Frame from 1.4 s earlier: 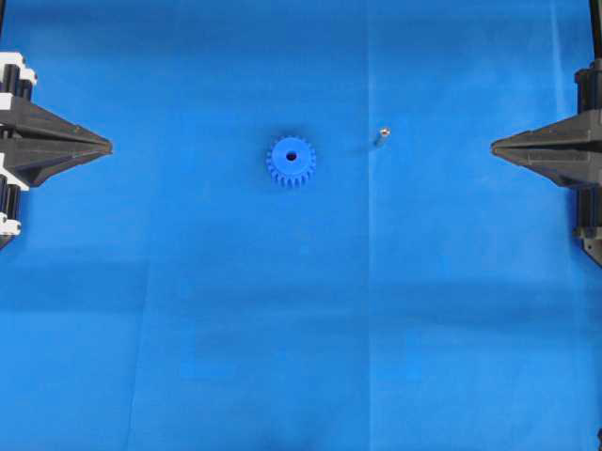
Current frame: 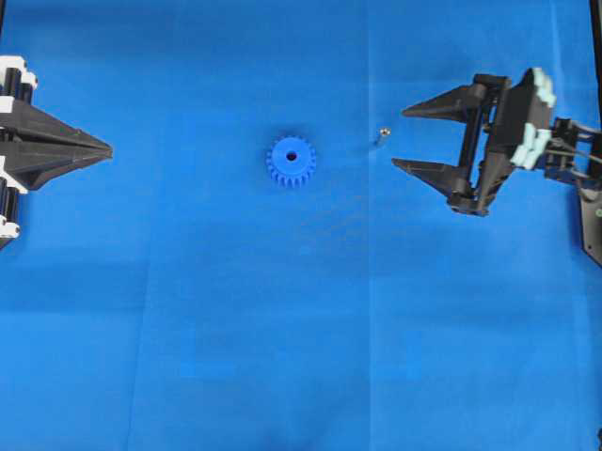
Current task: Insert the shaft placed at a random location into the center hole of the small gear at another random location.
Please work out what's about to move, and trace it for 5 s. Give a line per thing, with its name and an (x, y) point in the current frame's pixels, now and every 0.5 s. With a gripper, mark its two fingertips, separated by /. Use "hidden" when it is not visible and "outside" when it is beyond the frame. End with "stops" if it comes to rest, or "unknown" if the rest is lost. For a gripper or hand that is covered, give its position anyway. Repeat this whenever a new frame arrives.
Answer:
small metal shaft: (383, 135) (383, 135) (383, 135) (386, 129) (388, 126) (354, 128) (303, 137) (288, 144) (291, 149) (293, 153) (293, 154)
robot's right gripper: (391, 162)/(403, 116) (368, 157)/(386, 118) (373, 139)/(376, 133) (373, 136)/(375, 131) (378, 129)/(380, 125) (350, 128)/(352, 123) (284, 141)/(286, 136) (274, 145)/(276, 140) (278, 153)/(279, 148) (279, 157)/(281, 152) (279, 158)/(281, 152)

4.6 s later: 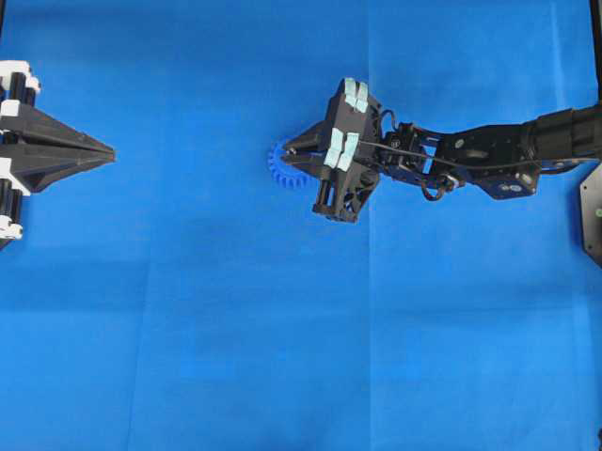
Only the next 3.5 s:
robot's right gripper: (279, 157)/(281, 153) (277, 164)/(283, 146) (272, 182)/(289, 129) (268, 174)/(286, 118) (271, 165)/(289, 106) (302, 172)/(318, 113) (367, 174)/(380, 111) (386, 170)/(398, 106)

